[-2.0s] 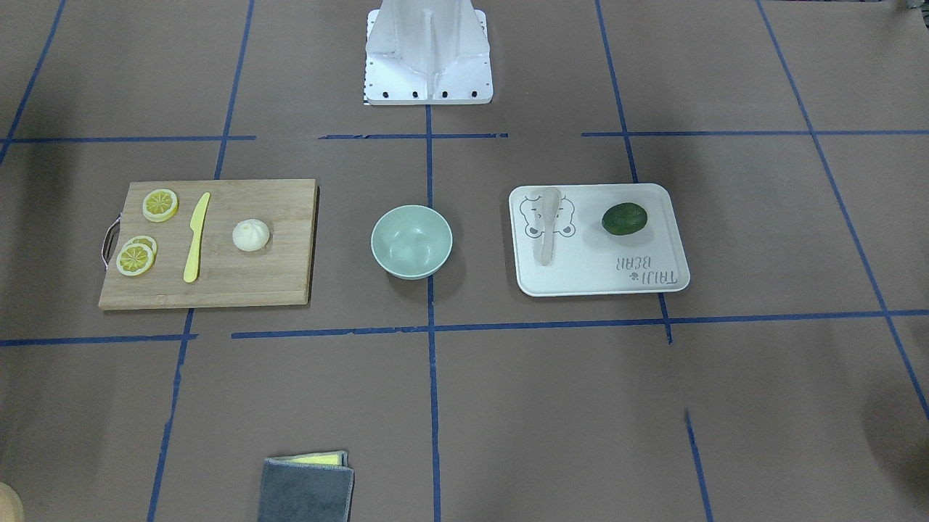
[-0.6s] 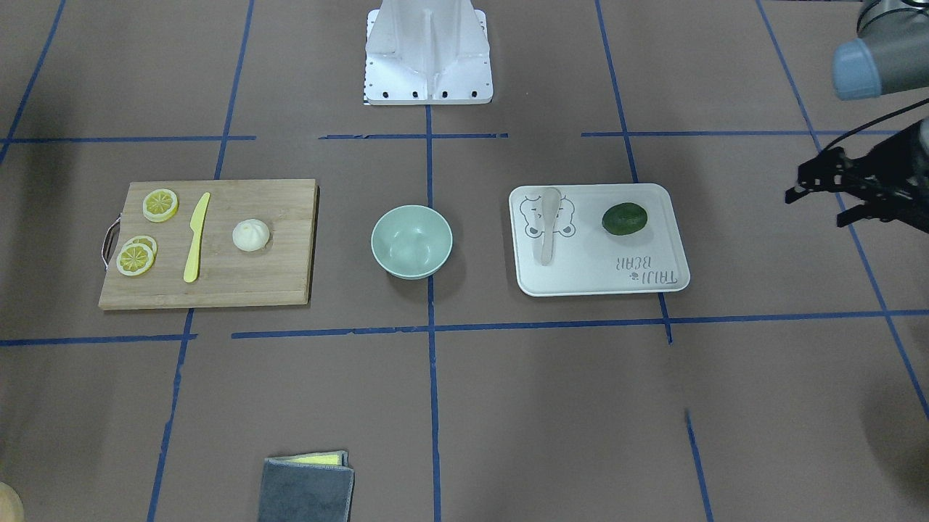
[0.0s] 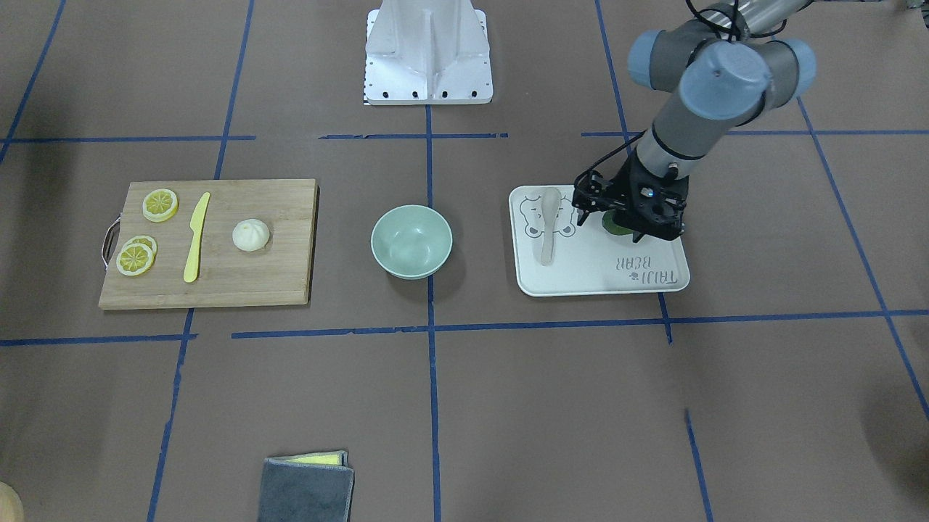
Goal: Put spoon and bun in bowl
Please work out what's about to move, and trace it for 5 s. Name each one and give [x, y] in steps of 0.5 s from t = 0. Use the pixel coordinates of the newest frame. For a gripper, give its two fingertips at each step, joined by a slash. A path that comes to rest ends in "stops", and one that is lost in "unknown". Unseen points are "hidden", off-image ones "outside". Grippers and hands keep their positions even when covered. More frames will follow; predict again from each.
white spoon: [549, 223] [549, 223] [549, 223] [549, 223] [549, 223] [533, 221] [516, 219] [441, 223] [415, 248] [413, 256] [412, 261]
robot's left gripper: [638, 239]/[587, 224] [598, 246]/[549, 232] [579, 242]/[535, 229] [573, 242]/[534, 230] [563, 241]/[540, 234] [556, 239]/[544, 235] [524, 229]/[516, 227] [444, 229]/[436, 226] [420, 256]/[410, 251] [455, 259]/[410, 241] [537, 253]/[491, 234]
robot's right gripper: outside outside outside outside outside outside outside outside outside [75, 209]/[26, 216] [208, 225]/[162, 227]

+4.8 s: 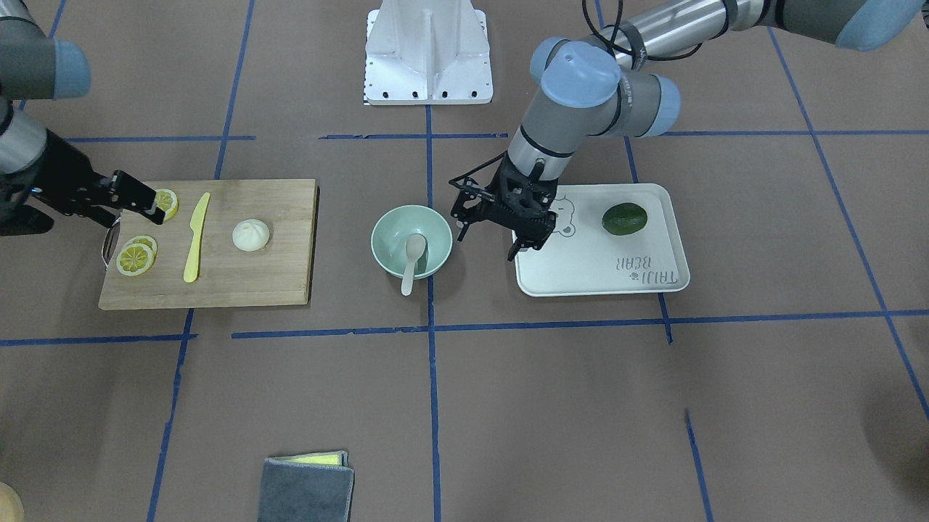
round white bun: [251, 235] [251, 235] [251, 235] [253, 235] [278, 233] [319, 233] [380, 236] [387, 236] [393, 235] stops
robot's left gripper: [506, 259]/[461, 241] [558, 249]/[512, 230] [563, 250]/[515, 231] [562, 250]/[515, 231] [562, 249]/[515, 230] [590, 246]/[542, 225] [618, 246]/[568, 224] [621, 246]/[570, 224] [623, 246]/[572, 224] [640, 249]/[589, 227] [767, 264]/[712, 237]
robot's right gripper: [160, 220]/[113, 223] [256, 229]/[211, 227] [277, 230]/[235, 227] [268, 235]/[237, 232] [261, 234]/[254, 234] [324, 228]/[318, 227] [388, 232]/[383, 231] [403, 226]/[396, 225] [418, 225]/[383, 220] [411, 221]/[363, 215] [281, 221]/[231, 218]

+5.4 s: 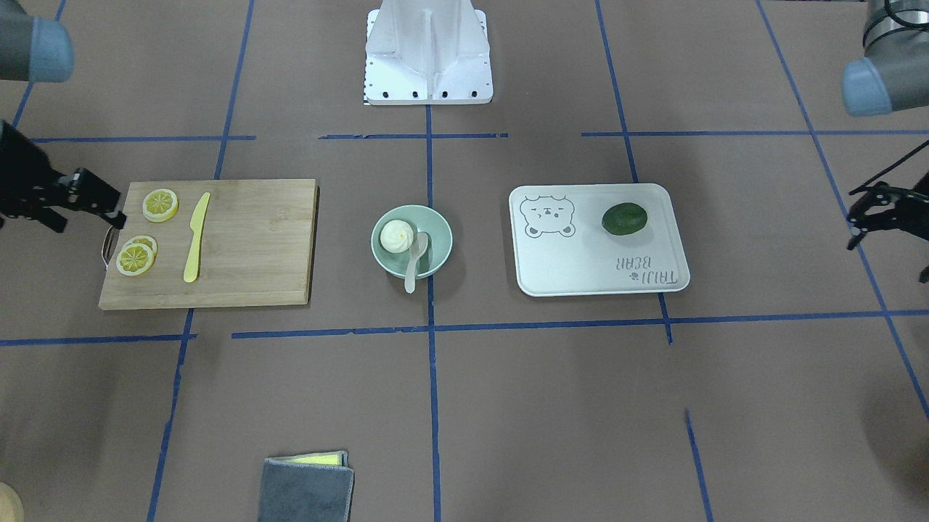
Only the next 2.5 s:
robot's left gripper: [920, 276]/[854, 247] outside outside outside stops
robot's right gripper: [123, 224]/[67, 228] outside outside stops

